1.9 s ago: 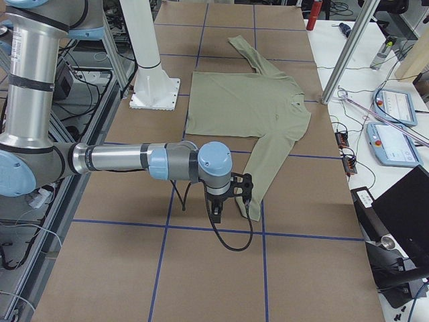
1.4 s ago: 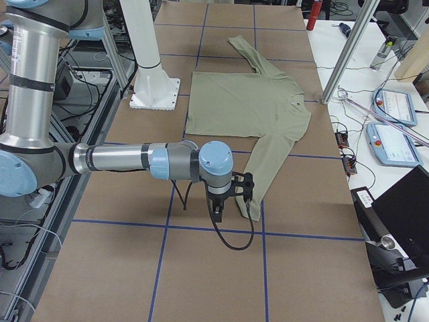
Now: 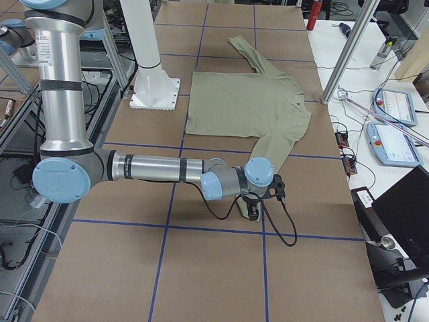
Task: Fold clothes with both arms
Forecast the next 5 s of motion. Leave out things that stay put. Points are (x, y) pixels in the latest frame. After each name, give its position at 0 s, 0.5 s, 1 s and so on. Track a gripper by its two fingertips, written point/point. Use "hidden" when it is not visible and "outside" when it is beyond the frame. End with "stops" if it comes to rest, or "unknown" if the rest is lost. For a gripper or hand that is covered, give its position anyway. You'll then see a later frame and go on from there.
robot's right gripper: (246, 192)/(250, 214) (251, 192)/(256, 213) (252, 201)/(258, 221) (250, 205)/(255, 224) (248, 204)/(254, 223) (248, 205)/(253, 222) (247, 206)/(252, 224) (246, 207)/(251, 223) (247, 207)/(250, 216) (248, 207)/(249, 211) (254, 199)/(254, 200)

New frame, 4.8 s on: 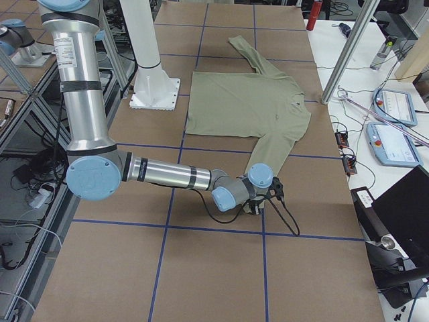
olive green long-sleeve shirt: (253, 112) (253, 109) (251, 106) (249, 103) stops
robot's right gripper: (251, 206)/(251, 206) (259, 179)/(259, 180) (274, 122)/(275, 123) (276, 81)/(276, 82) (268, 66)/(268, 67) (264, 68)/(264, 69) (263, 70)/(263, 70) (259, 57)/(262, 61) (257, 57)/(261, 67) (258, 71)/(261, 81) (260, 77)/(263, 87)

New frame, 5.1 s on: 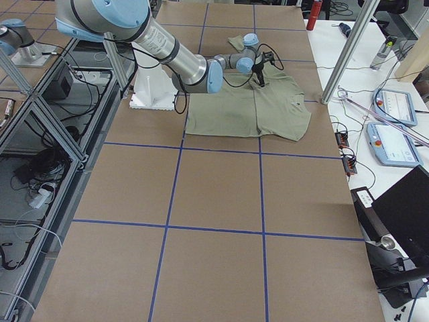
robot's left gripper: outside outside outside outside outside outside outside outside/(256, 1) (253, 7)/(253, 12) (242, 23)/(243, 27) (236, 34)/(238, 39)
robot's right gripper: (260, 77)/(263, 87) (260, 77)/(263, 86) (259, 75)/(262, 85) (259, 75)/(262, 85) (259, 76)/(262, 85) (259, 75)/(262, 85) (258, 64)/(262, 74) (262, 56)/(264, 65) (268, 54)/(269, 65) (271, 76)/(273, 87) (273, 93)/(277, 106)

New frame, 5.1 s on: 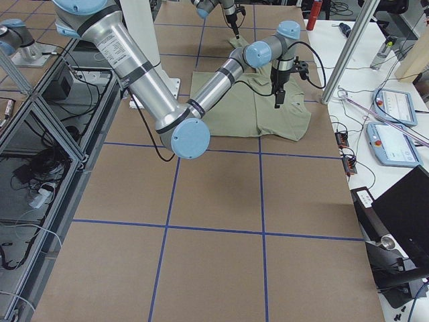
robot's left gripper: (235, 34)/(238, 40) (234, 35)/(236, 40) (234, 35)/(236, 41) (234, 36)/(236, 41) (235, 39)/(236, 40) (235, 39)/(236, 39) (236, 37)/(236, 37) (238, 37)/(238, 37) (241, 40)/(241, 40) (248, 45)/(248, 45) (266, 55)/(266, 55)
robot's right gripper: (273, 95)/(277, 108) (272, 98)/(276, 112) (272, 98)/(275, 111) (272, 97)/(275, 111) (272, 96)/(275, 110) (272, 97)/(275, 111) (272, 97)/(276, 111) (274, 98)/(277, 112) (271, 100)/(275, 114) (263, 116)/(266, 132) (250, 144)/(253, 162)

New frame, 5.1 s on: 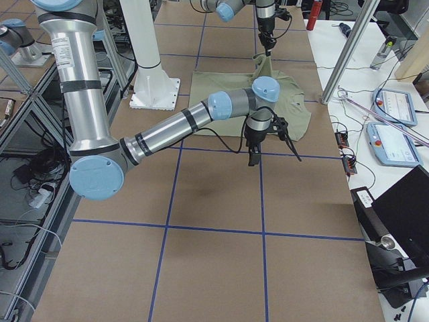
robot's left gripper: (268, 57)/(268, 57) (265, 86)/(265, 86) (251, 104)/(251, 104) (249, 117)/(252, 118) (253, 111)/(260, 114) (250, 99)/(254, 105) (240, 69)/(241, 75) (231, 49)/(230, 55) (228, 43)/(227, 49) stops
robot's right gripper: (248, 147)/(251, 165) (244, 154)/(247, 173) (245, 154)/(247, 173) (245, 151)/(247, 171) (245, 148)/(247, 167) (246, 137)/(248, 156) (241, 126)/(241, 144) (220, 123)/(218, 139) (200, 120)/(197, 135) (194, 121)/(192, 135) (193, 123)/(191, 136)

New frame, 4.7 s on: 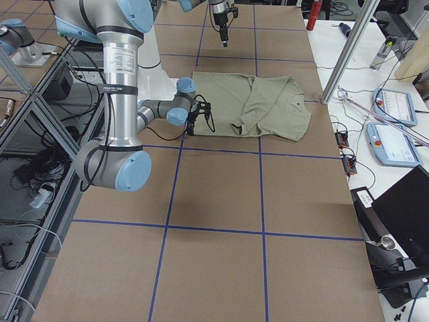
robot's left gripper: (227, 42)/(226, 48) (227, 42)/(226, 47) (227, 41)/(226, 46) (227, 41)/(225, 46) (227, 40)/(225, 45) (226, 42)/(225, 47) (207, 57)/(207, 64) (198, 66)/(199, 74) (198, 68)/(198, 76) (197, 71)/(197, 76) (197, 72)/(197, 76)
robot's right gripper: (194, 122)/(192, 135) (192, 123)/(190, 137) (189, 125)/(188, 136) (188, 127)/(186, 136) (186, 130)/(186, 131) (187, 125)/(186, 126) (191, 118)/(191, 119) (194, 116)/(194, 117) stops

